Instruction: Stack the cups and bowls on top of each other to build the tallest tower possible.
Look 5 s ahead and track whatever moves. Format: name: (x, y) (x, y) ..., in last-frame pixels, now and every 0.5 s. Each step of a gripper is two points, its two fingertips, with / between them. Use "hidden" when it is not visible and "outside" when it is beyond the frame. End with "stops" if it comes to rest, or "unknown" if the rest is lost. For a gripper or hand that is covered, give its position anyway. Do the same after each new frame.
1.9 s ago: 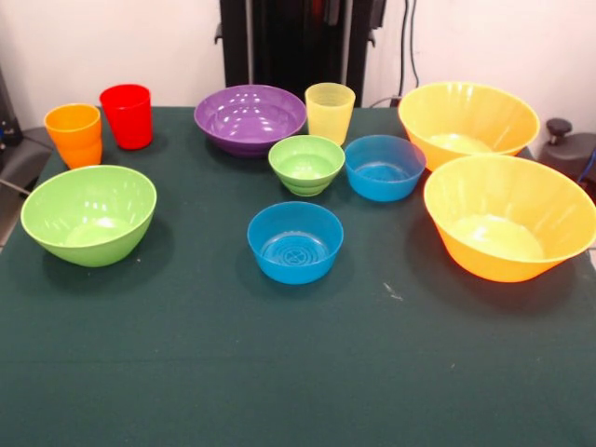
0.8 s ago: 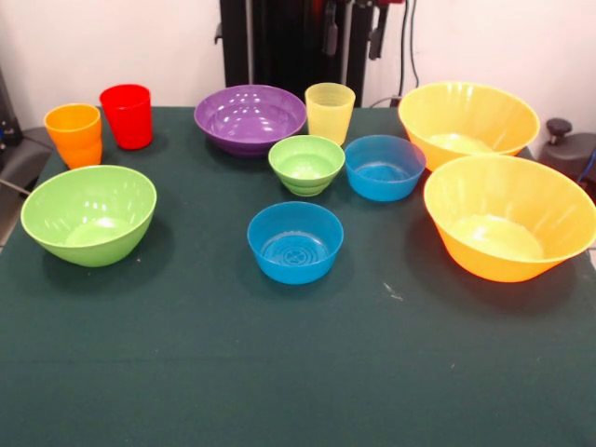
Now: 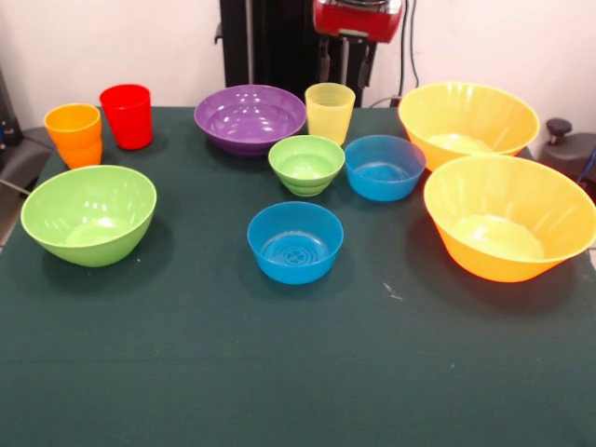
gripper: (359, 87)/(329, 82) (349, 97)/(320, 91) (350, 103)/(322, 98) (356, 105)/(328, 100) (360, 104)/(332, 99) (359, 112)/(331, 107) (351, 124)/(324, 119) (348, 116)/(321, 111) (346, 115)/(320, 109) (345, 112)/(318, 107) (345, 108)/(318, 103)

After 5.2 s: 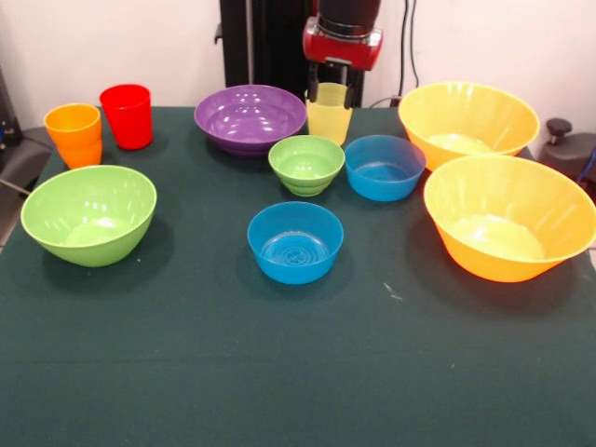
gripper: (347, 107)/(320, 102) (354, 101)/(327, 95) (360, 92)/(334, 86) (362, 80)/(337, 75) (363, 83)/(339, 78) (366, 92)/(342, 86) (368, 92)/(344, 87) (369, 89)/(345, 83) (367, 78)/(343, 72) (367, 86)/(343, 80) (370, 94)/(345, 89)

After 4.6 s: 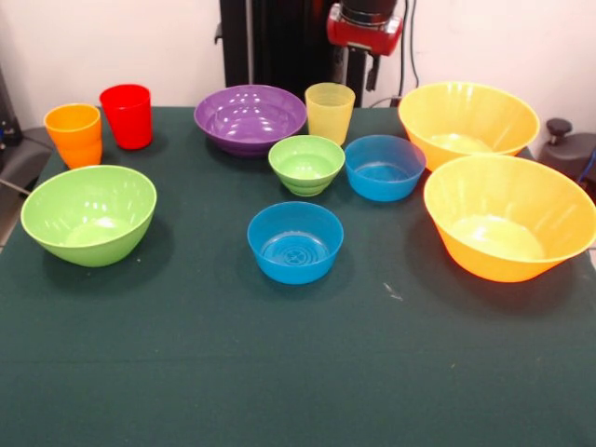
yellow cup: (330, 114) (330, 114) (330, 114) (327, 108) (323, 103) (321, 101) (319, 101) (317, 95) (319, 95) (319, 96) (320, 107)
gripper: (368, 89)/(343, 83) (372, 97)/(346, 91) (365, 97)/(340, 91) (348, 93)/(324, 85) (340, 92)/(317, 85) (342, 95)/(319, 88) (345, 94)/(322, 87) (348, 83)/(324, 76) (350, 81)/(326, 74) (345, 87)/(344, 87) (346, 96)/(346, 96)

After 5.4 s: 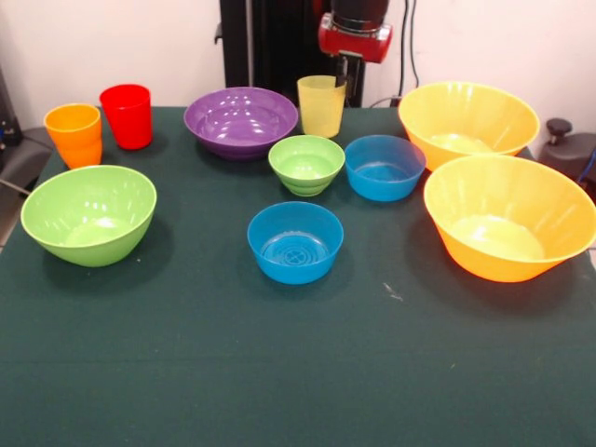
yellow cup: (321, 106) (324, 73) (321, 82) (313, 143) (308, 196) (307, 208) (307, 207) (315, 191) (321, 177) (322, 183) (318, 198)
small green bowl: (306, 165) (306, 165) (306, 165) (307, 167) (307, 174) (294, 175) (278, 172) (270, 166) stops
blue bowl: (295, 242) (295, 242) (295, 242) (295, 247) (292, 264) (291, 272) stops
gripper: (347, 96)/(347, 96) (350, 69)/(350, 69) (350, 62)/(350, 62) (342, 131)/(342, 131) (338, 189)/(338, 189) (336, 216)/(336, 216) (336, 210)/(336, 210) (342, 198)/(342, 198) (351, 179)/(351, 179) (354, 183)/(354, 183) (351, 196)/(351, 196)

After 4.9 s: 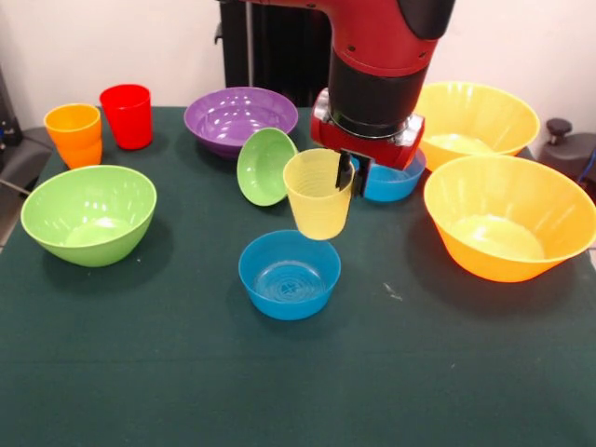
yellow cup: (319, 193) (316, 209) (316, 232) (306, 255) (301, 254) stops
blue bowl: (290, 275) (290, 275) (299, 266) (295, 273) stops
gripper: (352, 195)/(352, 195) (349, 210)/(349, 210) (348, 242)/(348, 242) (338, 257)/(338, 257) (332, 256)/(332, 256) (335, 258)/(326, 255) (346, 259)/(313, 247) (346, 244)/(312, 232) (336, 229)/(300, 216) (331, 174)/(293, 160) (331, 109)/(295, 98)

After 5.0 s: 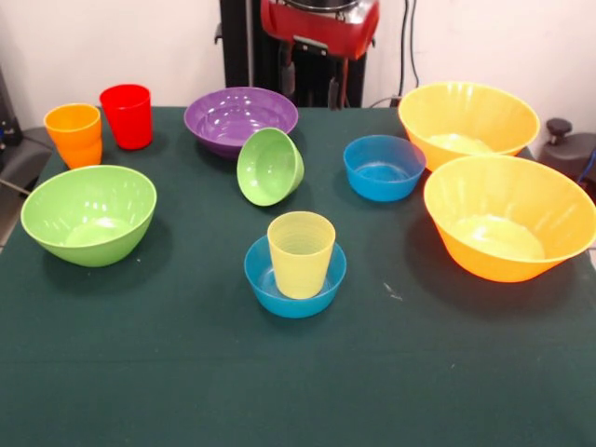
gripper: (331, 109)/(295, 98) (345, 98)/(312, 90) (363, 106)/(331, 101) (384, 115)/(351, 112) (376, 127)/(344, 125) (369, 134)/(338, 134) (383, 139)/(351, 140) (389, 133)/(357, 135) (365, 117)/(331, 121) (324, 121)/(291, 125) (305, 130)/(273, 134)

